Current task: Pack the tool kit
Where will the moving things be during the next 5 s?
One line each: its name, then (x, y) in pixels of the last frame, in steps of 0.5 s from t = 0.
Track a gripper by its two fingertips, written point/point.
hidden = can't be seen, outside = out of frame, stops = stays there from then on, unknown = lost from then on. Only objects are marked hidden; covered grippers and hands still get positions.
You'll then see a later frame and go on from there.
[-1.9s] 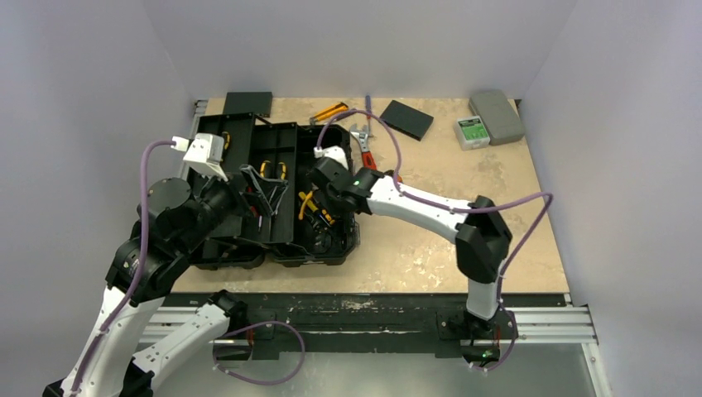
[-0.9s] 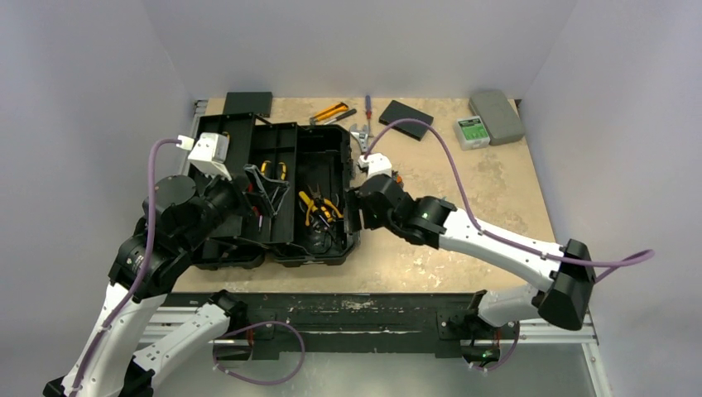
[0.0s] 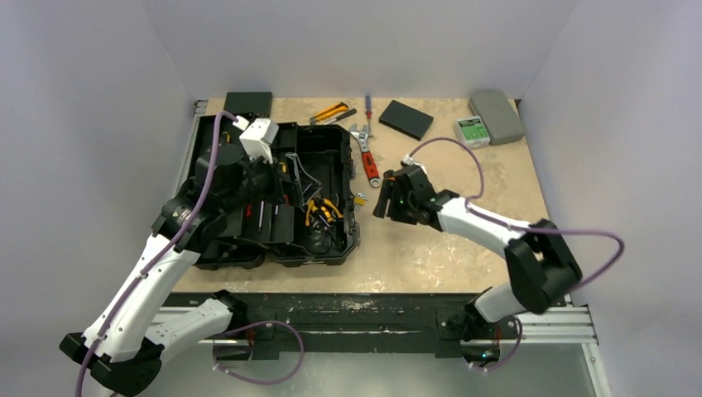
small hex key set in yellow holder: (360, 198) (360, 198) (361, 201) (369, 209) (369, 209) hidden hidden hidden (397, 212) stops
robot's left gripper: (289, 177)/(320, 184) (288, 176)/(319, 184) (286, 175)/(317, 182) (288, 174)/(319, 181) (293, 174)/(324, 180) (293, 173)/(324, 180) (292, 174)/(322, 181) (294, 174)/(324, 181) (303, 173)/(333, 180) stops
robot's right gripper: (376, 212)/(396, 216) (361, 188)/(362, 189) (352, 192)/(353, 193) (388, 207)/(389, 207) (386, 196)/(394, 198) (352, 208)/(355, 209) (369, 209)/(370, 209) (385, 201)/(403, 206) (391, 205)/(419, 209) (386, 201)/(414, 206) (388, 203)/(408, 208)

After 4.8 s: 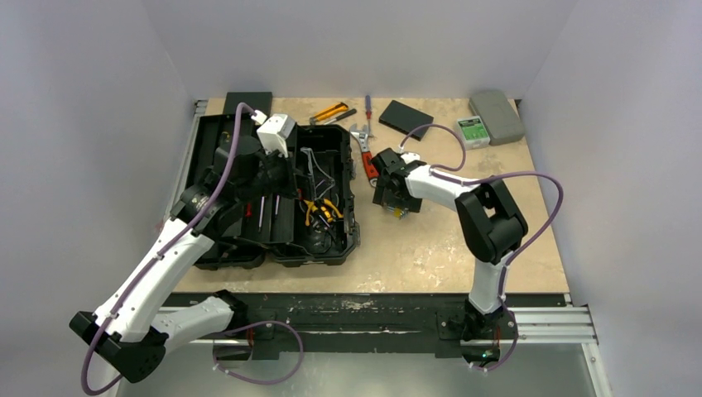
small hex key set in yellow holder: (397, 212) (397, 215) (397, 215) (397, 216) (398, 218) (404, 237) (410, 249) (410, 250) hidden hidden hidden
robot's left gripper: (303, 173)/(333, 181) (302, 173)/(332, 180) (306, 175)/(335, 182) (306, 175)/(336, 182) (306, 175)/(336, 182) (310, 177)/(339, 184) (320, 185)/(349, 194) (316, 195)/(344, 204) (308, 213)/(333, 225) (312, 217)/(336, 229) (310, 218)/(335, 228)
robot's right gripper: (385, 203)/(412, 209) (392, 206)/(410, 211) (386, 195)/(415, 203) (388, 210)/(415, 217) (393, 209)/(409, 214) (390, 200)/(402, 205) (396, 222)/(426, 223) (397, 247)/(428, 242) (395, 254)/(419, 251) (390, 252)/(421, 251) (399, 251)/(416, 251)

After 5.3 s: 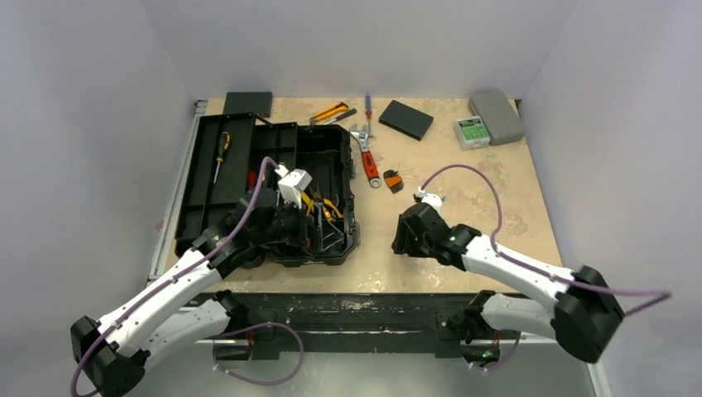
black toolbox: (271, 192) (271, 192) (271, 192) (271, 192) (271, 192) (271, 192) (274, 192) (296, 191) (313, 190) (329, 189) (329, 189)
yellow-handled pliers: (322, 206) (322, 206) (322, 206) (322, 206) (322, 206) (322, 206) (326, 205) (347, 202) (363, 202) (378, 202) (378, 202)
robot's left gripper: (319, 225)/(343, 235) (341, 230)/(362, 244) (329, 210)/(354, 225) (301, 204)/(333, 216) (256, 195)/(292, 199) (204, 202)/(245, 200) (191, 208)/(233, 205) (200, 206)/(241, 204) (219, 203)/(260, 203) (215, 186)/(248, 173) (225, 179)/(238, 157)
robot's right gripper: (396, 245)/(413, 247) (384, 212)/(394, 218) (379, 192)/(384, 200) (385, 200)/(411, 208) (356, 212)/(384, 211) (330, 196)/(357, 196) (338, 202)/(347, 202) (365, 195)/(374, 196) (388, 193)/(397, 194) (396, 194)/(404, 195) (395, 193)/(403, 194)

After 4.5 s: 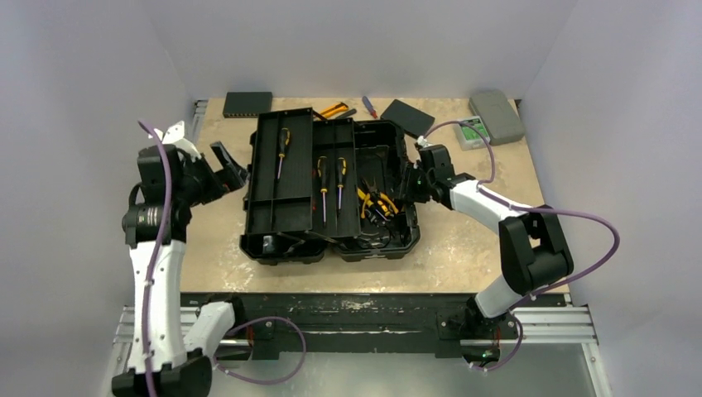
black toolbox: (329, 189) (329, 189) (329, 189) (329, 189) (329, 189) (327, 188) (320, 183) (326, 181) (334, 181) (344, 181) (351, 179)
robot's left gripper: (215, 185)/(247, 172) (225, 179)/(238, 157) (239, 199)/(248, 178) (254, 195)/(260, 185) (251, 190)/(254, 189) (246, 186)/(249, 185) (247, 165)/(251, 165) (279, 142)/(283, 144) (298, 142)/(302, 143) (311, 143)/(315, 145) (376, 151)/(388, 153)
robot's right gripper: (396, 194)/(404, 195) (395, 193)/(403, 194) (395, 192)/(402, 193) (394, 191)/(402, 193) (393, 191)/(401, 193) (392, 192)/(399, 194) (386, 195)/(393, 196) (382, 198)/(389, 199) (385, 192)/(405, 194) (390, 187)/(411, 191) (391, 186)/(410, 189)

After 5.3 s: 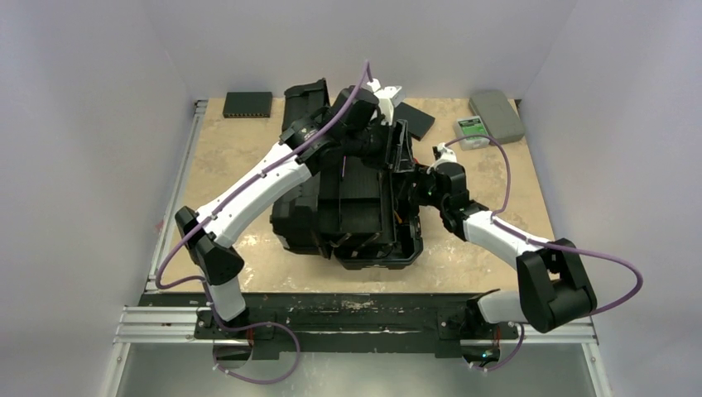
black toolbox: (346, 179) (337, 185) (330, 190) (331, 192) (331, 192) (331, 192) (331, 192) (327, 190) (328, 187) (342, 181) (346, 179)
robot's left gripper: (398, 163)/(413, 166) (243, 122)/(286, 118) (248, 187)/(277, 175) (232, 180)/(257, 163) (224, 193)/(242, 176) (242, 204)/(258, 191) (253, 197)/(255, 196) (242, 184)/(246, 184) (272, 149)/(276, 151) (339, 135)/(341, 138) (392, 135)/(392, 136)

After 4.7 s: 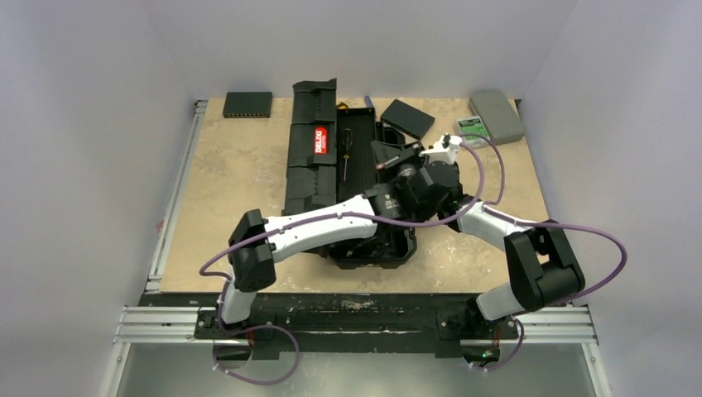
black toolbox: (348, 179) (344, 179) (340, 179) (336, 179) (333, 180) (333, 180) stops
robot's left gripper: (373, 140)/(373, 141) (383, 130)/(384, 131) (248, 80)/(259, 80) (164, 115)/(193, 109) (182, 112)/(213, 107) (242, 88)/(269, 90) (169, 73)/(208, 75) (246, 160)/(271, 148) (248, 175)/(256, 156) (256, 174)/(260, 156) (268, 162)/(275, 145)
robot's right gripper: (395, 187)/(401, 189) (395, 187)/(401, 189) (392, 185)/(413, 191) (372, 169)/(390, 169) (379, 181)/(381, 181) stops

